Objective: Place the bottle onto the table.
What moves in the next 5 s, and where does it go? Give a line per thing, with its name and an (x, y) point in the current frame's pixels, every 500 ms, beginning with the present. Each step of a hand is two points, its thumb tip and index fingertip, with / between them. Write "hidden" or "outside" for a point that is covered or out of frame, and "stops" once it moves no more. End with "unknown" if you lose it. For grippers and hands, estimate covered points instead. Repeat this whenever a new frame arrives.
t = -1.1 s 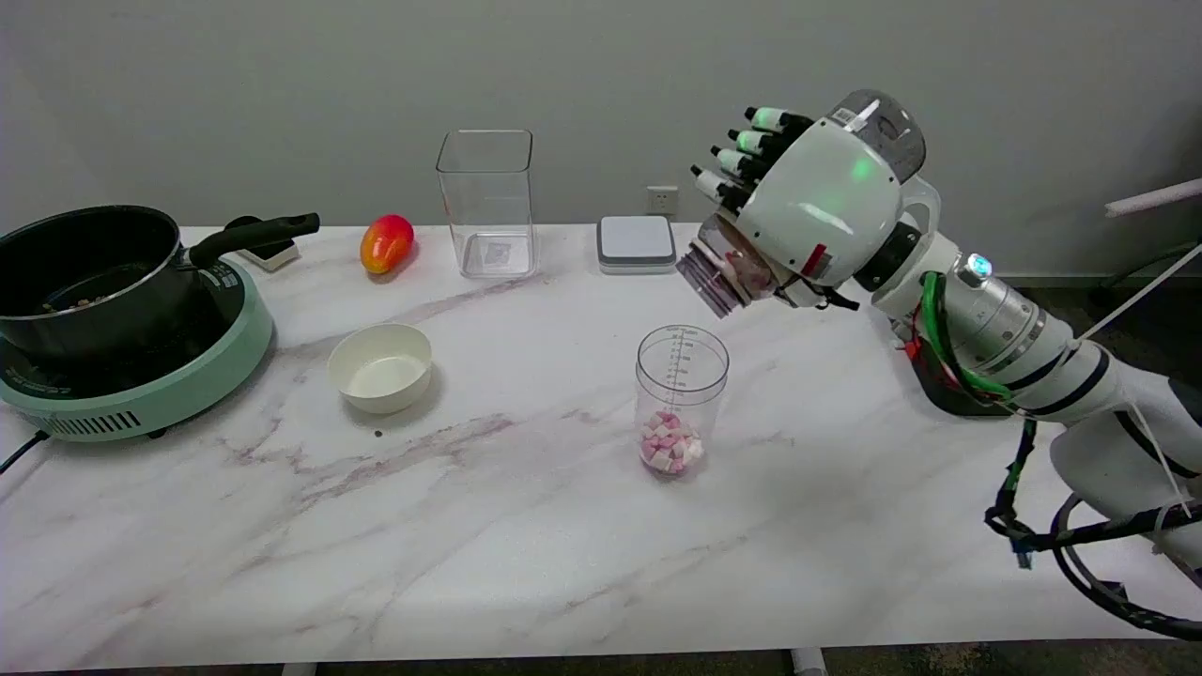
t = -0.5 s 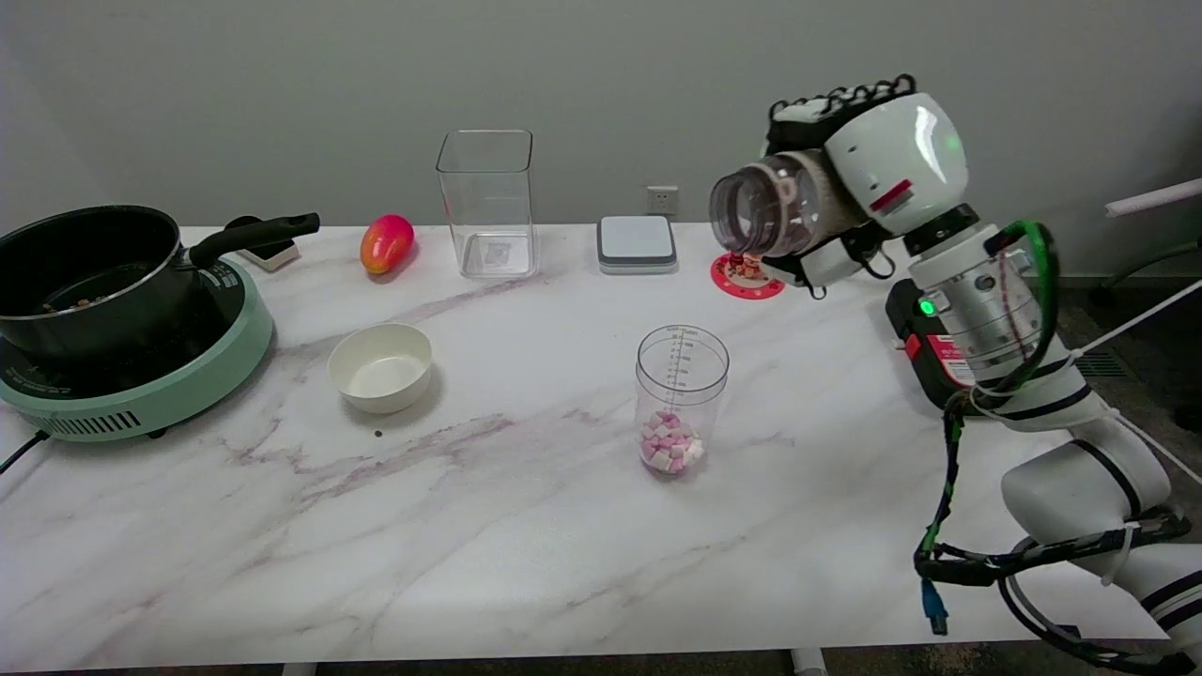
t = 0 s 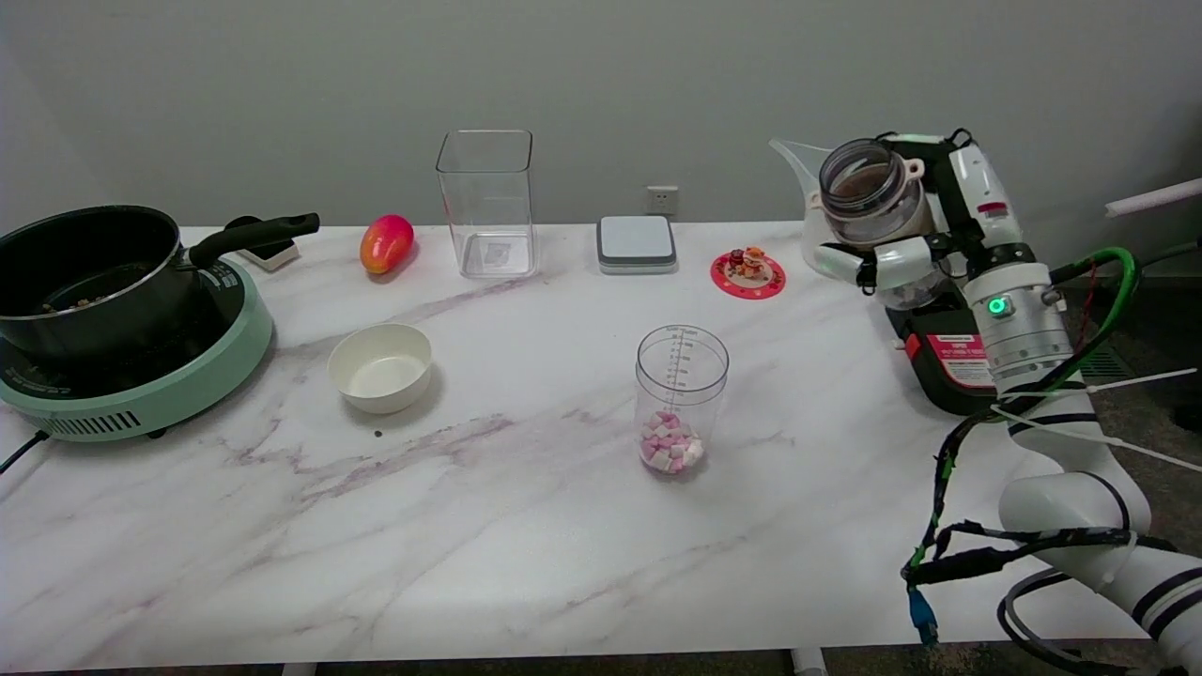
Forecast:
clear bottle with beige sleeve: (885, 223) (818, 230) (751, 237) (713, 254) (693, 269) (690, 282) (692, 294) (692, 304) stops
white five-fingered robot hand: (815, 255)/(868, 145) (764, 257)/(808, 163) (713, 259)/(748, 180) (678, 272)/(708, 199) (658, 286)/(685, 213) (659, 301)/(676, 222) (665, 315)/(672, 229) (676, 328)/(672, 231) (709, 332)/(696, 215) (772, 312)/(772, 188) (830, 284)/(855, 163)

